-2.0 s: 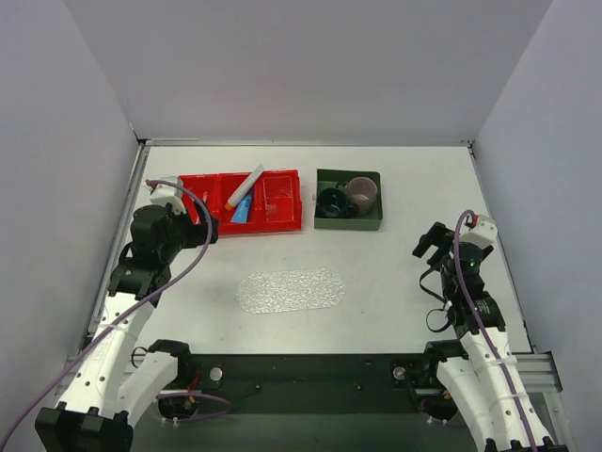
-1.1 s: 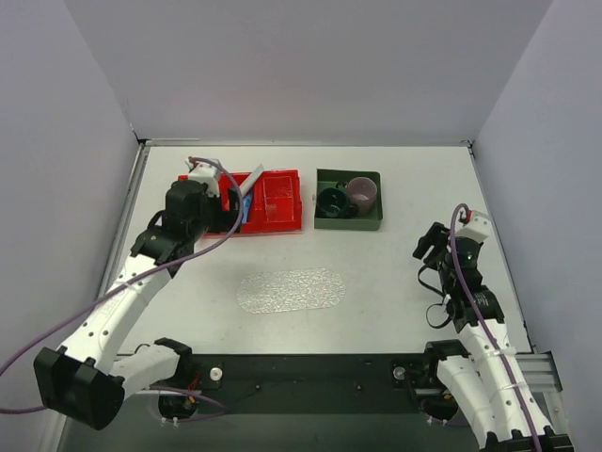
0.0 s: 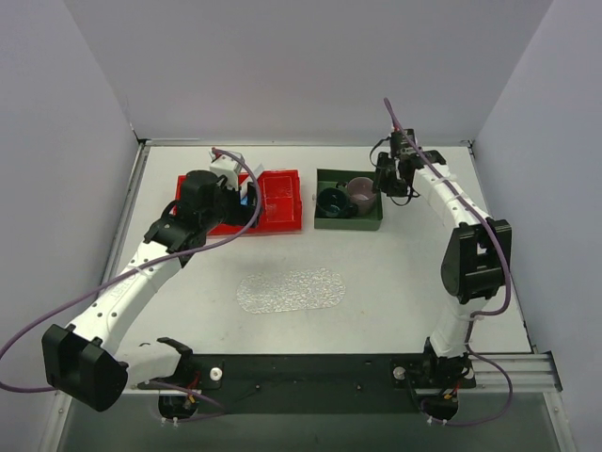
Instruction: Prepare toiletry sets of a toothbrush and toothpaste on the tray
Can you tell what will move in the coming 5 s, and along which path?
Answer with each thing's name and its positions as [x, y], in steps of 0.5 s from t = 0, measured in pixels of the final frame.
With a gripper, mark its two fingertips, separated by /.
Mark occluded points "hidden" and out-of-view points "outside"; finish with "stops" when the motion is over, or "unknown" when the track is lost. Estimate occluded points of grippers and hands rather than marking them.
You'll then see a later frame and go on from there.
mauve mug: [360, 195] [360, 195] [360, 195] [360, 195] [360, 195] [362, 185] [354, 187] [335, 220] [310, 256] [281, 277] [260, 282]
robot's left gripper: [232, 201]/[262, 208] [234, 202]/[264, 209] [235, 203]/[265, 210] [235, 203]/[265, 210] [236, 203]/[265, 210] [238, 204]/[267, 212] [254, 209]/[279, 221] [269, 212]/[292, 227] [201, 192]/[234, 194] [182, 192]/[218, 191] [164, 195]/[201, 189]
robot's right gripper: [375, 191]/[384, 193] [373, 195]/[380, 197] [372, 195]/[377, 197] [372, 197]/[375, 198] [375, 198]/[375, 198] [378, 190]/[378, 191] [373, 179]/[374, 179] [354, 216]/[354, 216] [331, 251]/[331, 251] [301, 272]/[301, 272] [281, 277]/[281, 277]

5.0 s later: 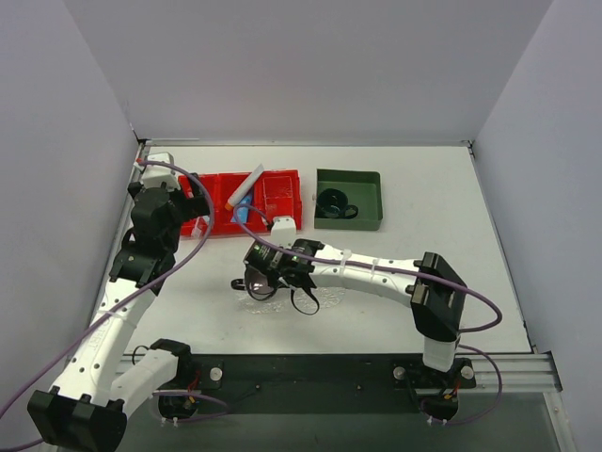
mauve mug: [259, 282] [248, 286] stops
robot's right gripper: [279, 277]/[279, 277] [269, 282]/[269, 282] [266, 283]/[266, 283] [262, 283]/[262, 283] [264, 283]/[264, 283] [262, 284]/[262, 284] [263, 283]/[263, 283] [264, 284]/[265, 284] [264, 283]/[267, 283] [261, 281]/[268, 280] [261, 277]/[272, 276]

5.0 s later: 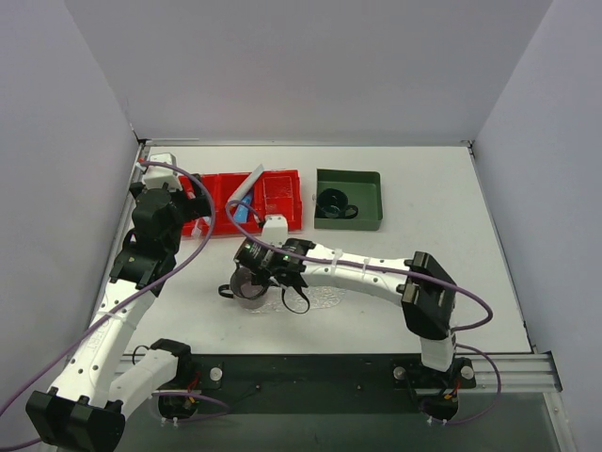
robot's left gripper: [165, 195]/[202, 189] [166, 196]/[201, 190] [186, 199]/[219, 198] [221, 196]/[248, 198] [250, 186]/[271, 189] [258, 195]/[275, 197] [260, 198]/[273, 200] [263, 200]/[269, 201] [264, 200]/[267, 200] [264, 197]/[266, 197] [265, 190]/[268, 191]
robot's right gripper: [262, 276]/[273, 275] [270, 262]/[281, 262] [341, 226]/[352, 228] [374, 240]/[384, 242] [373, 251]/[381, 253] [372, 256]/[380, 257] [368, 259]/[376, 260] [365, 260]/[373, 261] [364, 260]/[372, 261] [364, 260]/[372, 262] [352, 245]/[364, 248]

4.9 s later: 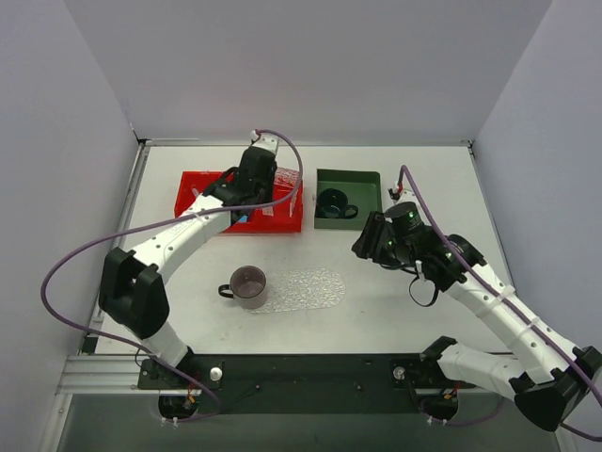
clear textured toothbrush holder: [280, 192] [297, 201] [305, 207] [309, 210] [314, 210] [320, 211] [323, 215] [322, 221] stops
robot's left gripper: [263, 190]/[265, 190] [277, 198]/[280, 199] [285, 203]/[287, 204] [286, 209]/[288, 210] [291, 207]/[305, 213] [297, 207]/[325, 225] [285, 191]/[306, 203] [298, 205]/[314, 217] [305, 210]/[313, 215] [309, 211]/[311, 213] [306, 207]/[307, 207]
robot's right gripper: [355, 248]/[367, 251] [327, 219]/[340, 222] [316, 211]/[329, 214] [317, 211]/[321, 212] [323, 206]/[323, 206] [331, 207]/[331, 207] [336, 216]/[336, 216] [334, 221]/[334, 221] [336, 216]/[336, 216] stops

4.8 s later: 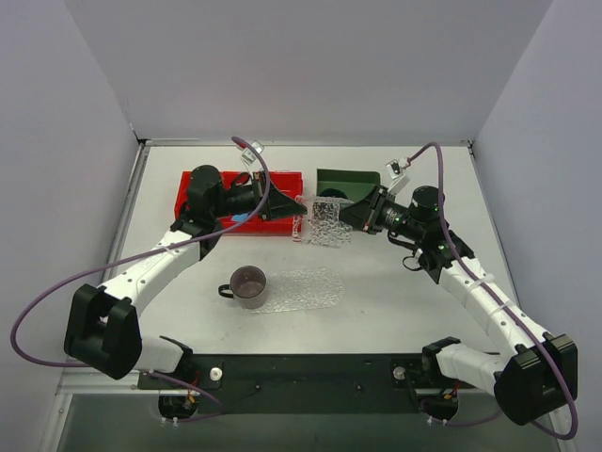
clear textured toothbrush holder: [322, 221] [315, 223] [309, 226] [302, 228] [301, 232] [300, 234] [299, 234] [301, 235] [316, 242] [328, 251] [328, 261]
robot's left gripper: [306, 207]/[307, 208] [306, 210]/[307, 210] [303, 211]/[303, 211] [297, 213]/[297, 213] [297, 220]/[298, 220] [296, 221]/[297, 221] [297, 221]/[298, 221] [296, 221]/[297, 220] [287, 221]/[299, 221] [280, 217]/[297, 220] [274, 215]/[293, 219]
robot's right gripper: [336, 214]/[336, 214] [337, 216]/[340, 216] [353, 223]/[362, 225] [336, 250]/[346, 250] [325, 241]/[336, 242] [320, 246]/[328, 247] [315, 247]/[322, 248] [313, 247]/[315, 247] [321, 240]/[322, 240] [333, 247]/[333, 247] [333, 258]/[333, 258]

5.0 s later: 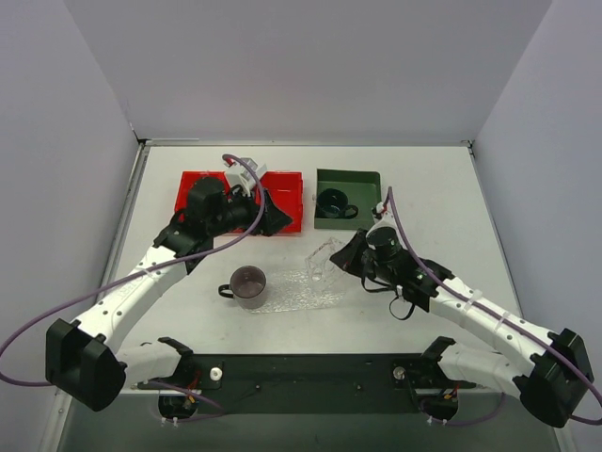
clear textured toothbrush holder: [327, 262] [301, 268] [300, 269] [301, 274] [304, 279] stops
robot's left gripper: [272, 214]/[292, 218] [264, 207]/[284, 212] [263, 207]/[284, 212] [263, 207]/[284, 212] [264, 208]/[285, 212] [264, 208]/[285, 212] [265, 208]/[285, 213] [252, 208]/[275, 212] [246, 206]/[270, 211] stops
robot's right gripper: [332, 258]/[332, 258] [310, 265]/[310, 265] [307, 265]/[307, 265] [306, 271]/[306, 271] [309, 276]/[310, 276] [316, 284]/[325, 288] [325, 273]/[337, 276] [321, 285]/[333, 288] [315, 286]/[325, 288] stops

